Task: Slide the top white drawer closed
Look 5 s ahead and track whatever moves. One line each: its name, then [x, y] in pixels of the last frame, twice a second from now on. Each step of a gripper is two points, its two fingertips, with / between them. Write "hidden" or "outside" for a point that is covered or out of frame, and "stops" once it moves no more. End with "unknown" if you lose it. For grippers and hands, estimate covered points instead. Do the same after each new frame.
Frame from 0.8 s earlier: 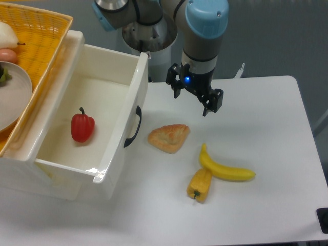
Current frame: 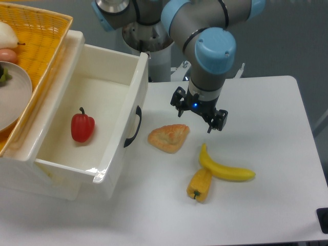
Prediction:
white drawer with black handle: [93, 120] [93, 120] [93, 120] [93, 120] [93, 120] [93, 120] [89, 119] [83, 117] [77, 115] [70, 114] [64, 112]
red bell pepper: [83, 127] [83, 127] [83, 127] [83, 127] [83, 127] [83, 127] [79, 126] [73, 125] [67, 123] [62, 122] [56, 121]
gripper: [209, 130]/[182, 116] [208, 142]/[183, 127] [192, 152]/[166, 139] [184, 153]/[159, 142] [179, 154]/[153, 142] [173, 154]/[147, 142] [166, 155]/[141, 142] [162, 153]/[136, 140] [156, 152]/[131, 138] [150, 150]/[125, 135] [144, 149]/[120, 134]

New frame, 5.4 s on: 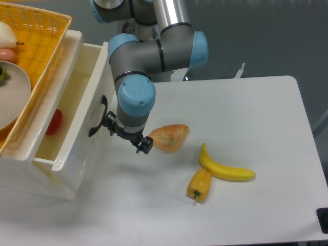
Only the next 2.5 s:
white drawer with black handle: [59, 111] [51, 109] [45, 108] [42, 107] stops
gripper: [138, 150]/[114, 134] [129, 148]/[106, 131] [122, 148]/[99, 130] stops

